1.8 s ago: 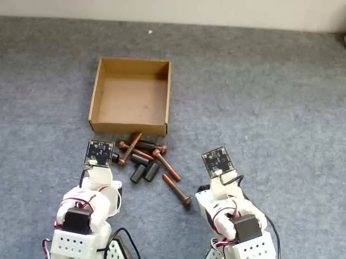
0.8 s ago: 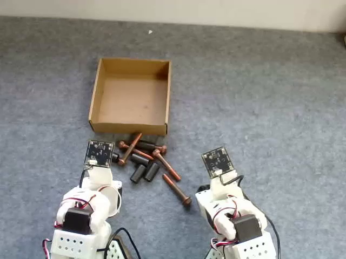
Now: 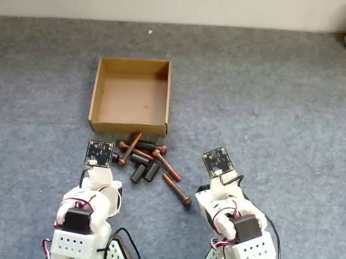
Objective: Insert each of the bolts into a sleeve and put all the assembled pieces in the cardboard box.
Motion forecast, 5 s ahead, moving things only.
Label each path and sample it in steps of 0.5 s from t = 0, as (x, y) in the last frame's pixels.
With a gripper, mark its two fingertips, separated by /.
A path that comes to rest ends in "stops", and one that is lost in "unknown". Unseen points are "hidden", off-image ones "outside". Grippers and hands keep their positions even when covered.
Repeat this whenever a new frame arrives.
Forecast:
left gripper: (107, 186)/(111, 187) (84, 180)/(90, 179) (78, 178)/(94, 174) (73, 177)/(98, 169) (73, 177)/(98, 169) (73, 177)/(98, 168) (77, 174)/(102, 167) (96, 160)/(121, 161) (120, 157)/(143, 158) (144, 153)/(165, 154) (156, 156)/(165, 156)
right gripper: (202, 188)/(207, 186) (205, 174)/(211, 173) (187, 172)/(199, 169) (169, 171)/(185, 166) (155, 171)/(170, 170) (147, 170)/(160, 171) (161, 165)/(172, 166) (210, 153)/(221, 156) (221, 149)/(232, 153) (233, 144)/(243, 151) (233, 146)/(242, 152)

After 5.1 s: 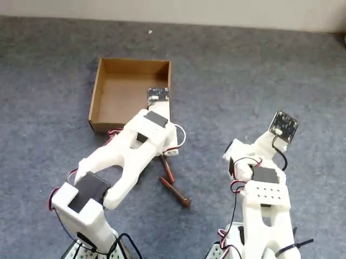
copper bolt: (165, 164) (179, 161) (153, 130) (140, 130) (138, 138) (138, 144) (141, 150) (152, 143) (148, 105) (148, 93) (151, 98)
black sleeve: hidden hidden (198, 142) (165, 152) (151, 160) (145, 165) (147, 164) (153, 147) (149, 109) (150, 98) (153, 104)
left gripper: (158, 157)/(165, 156) (173, 151)/(180, 151) (143, 111)/(154, 113) (126, 110)/(141, 111) (124, 118)/(139, 121) (125, 127)/(139, 131) (126, 138)/(143, 144) (109, 143)/(140, 149) (84, 148)/(111, 140) (72, 151)/(98, 137) (70, 152)/(95, 137)
right gripper: (232, 146)/(242, 153) (232, 147)/(242, 154) (199, 143)/(212, 142) (158, 155)/(171, 147) (144, 163)/(157, 152) (138, 168)/(150, 156) (140, 168)/(152, 157) (146, 151)/(160, 140) (142, 111)/(156, 103) (145, 105)/(160, 99) (154, 122)/(169, 117)

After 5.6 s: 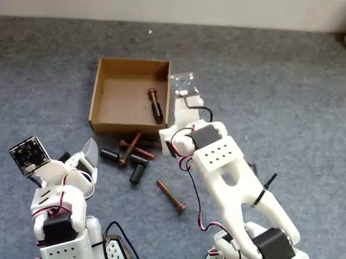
right gripper: (165, 142)/(181, 138) (157, 149)/(171, 144) (157, 146)/(171, 141) (162, 141)/(172, 137) (163, 129)/(174, 123) (162, 133)/(175, 129) (159, 139)/(172, 136) (160, 138)/(172, 136) (161, 134)/(174, 130) (159, 137)/(171, 131) (156, 142)/(168, 134)

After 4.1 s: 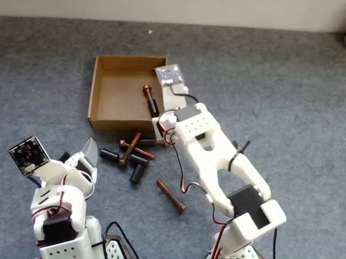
copper bolt: (152, 143) hidden hidden hidden hidden hidden (147, 138) (147, 136) (147, 136) (147, 136) hidden
right gripper: (161, 133)/(174, 129) (158, 138)/(171, 132) (156, 143)/(167, 134) (153, 148)/(164, 137) (153, 147)/(162, 137) (153, 141)/(159, 135) (151, 132)/(159, 126) (152, 132)/(162, 123) (147, 141)/(158, 135) (143, 149)/(155, 144) (146, 151)/(153, 144)

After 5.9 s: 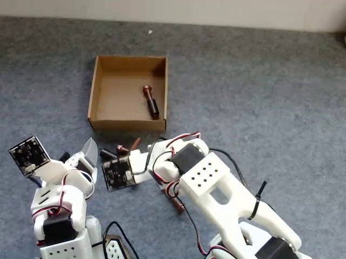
copper bolt: hidden hidden (169, 124) (175, 123) (143, 188) (143, 188) (143, 188) (143, 188) (143, 188) (142, 187) hidden
black sleeve: hidden hidden hidden (186, 101) (191, 99) hidden (214, 129) (226, 135) (228, 140) stops
left gripper: (67, 152)/(91, 136) (67, 152)/(91, 136) (67, 152)/(91, 136) (67, 153)/(92, 137) (67, 153)/(92, 137) (66, 152)/(90, 142) (95, 154)/(116, 163) (124, 171)/(142, 186) (134, 178)/(148, 190) (139, 181)/(147, 188) (140, 180)/(147, 186)
right gripper: (152, 154)/(150, 144) (157, 147)/(154, 136) (174, 122)/(170, 111) (188, 98)/(187, 81) (194, 97)/(197, 81) (203, 127)/(211, 117) (207, 134)/(219, 130) (219, 140)/(232, 138) (221, 145)/(234, 144) stops

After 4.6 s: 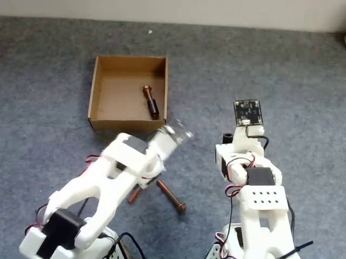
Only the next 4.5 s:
copper bolt: (142, 187) hidden hidden hidden hidden (131, 135) (137, 140) (143, 144) (148, 148) (147, 155)
black sleeve: (228, 140) (229, 139) (230, 138) (218, 141) (185, 152) (152, 162) (152, 165) (153, 169) stops
left gripper: (139, 181)/(146, 187) (140, 179)/(147, 185) (141, 178)/(148, 184) (138, 168)/(147, 173) (130, 145)/(142, 148) (123, 123)/(138, 124) (129, 128)/(144, 129) (135, 132)/(150, 135) (140, 136)/(155, 139) (139, 145)/(153, 148)
right gripper: (221, 145)/(234, 144) (222, 143)/(236, 142) (223, 142)/(237, 140) (210, 145)/(225, 142) (177, 155)/(191, 150) (144, 166)/(158, 157) (145, 169)/(158, 160) (146, 172)/(158, 163) stops

